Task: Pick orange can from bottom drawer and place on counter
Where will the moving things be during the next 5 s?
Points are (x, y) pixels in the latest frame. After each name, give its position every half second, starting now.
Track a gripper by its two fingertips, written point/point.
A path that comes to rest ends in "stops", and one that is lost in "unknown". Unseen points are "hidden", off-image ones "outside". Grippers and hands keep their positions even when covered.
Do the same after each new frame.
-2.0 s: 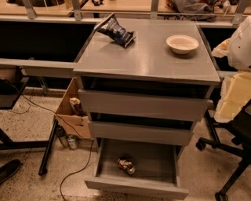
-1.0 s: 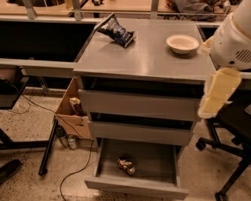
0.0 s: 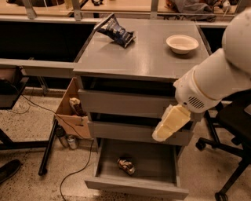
robot gripper: (157, 138)/(174, 85) (137, 140)/(159, 101) (124, 143)/(147, 117) (116, 158)/(137, 129) (115, 159)/(135, 131) (113, 162)/(131, 138) (113, 169)/(129, 148) (117, 173)/(133, 154) (119, 177)/(136, 159) (118, 176)/(135, 158) (117, 175)/(131, 158)

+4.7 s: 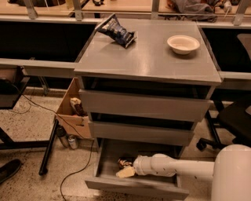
robot gripper: (118, 175)/(133, 158) (116, 175)/(130, 159) (116, 172)/(129, 159) (114, 170)/(127, 157) (113, 169)/(126, 157) (112, 168)/(125, 156) (111, 169)/(125, 157) (111, 170)/(125, 158) (111, 172)/(124, 159) (113, 173)/(125, 161) (117, 170)/(126, 163)

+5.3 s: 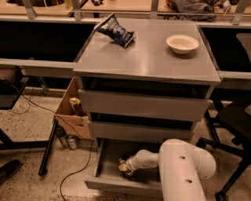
orange can: (126, 168) (130, 166) (134, 165) (137, 160) (140, 155) (142, 149) (145, 143) (148, 138) (150, 133) (154, 130) (161, 130)
robot gripper: (120, 169)/(128, 164) (124, 168)/(132, 163) (127, 166)/(135, 163) (130, 161)/(138, 157) (132, 156)/(141, 152) (135, 151)/(144, 146) (136, 146)/(147, 141) (138, 141)/(149, 135) (140, 136)/(151, 130) (144, 133)/(155, 126) (151, 132)/(162, 126)

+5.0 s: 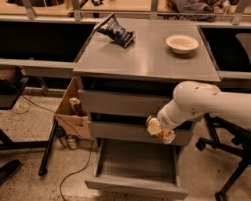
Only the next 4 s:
orange can: (161, 130) (168, 122) (170, 109) (173, 96) (170, 81) (161, 68) (155, 56) (159, 50) (163, 50)
robot gripper: (151, 132)/(162, 126) (156, 125)/(168, 118) (158, 113)/(170, 105) (160, 100)/(173, 92) (157, 86)/(170, 77) (149, 74)/(161, 64) (143, 62)/(155, 52) (147, 56)/(159, 46) (152, 55)/(163, 46)

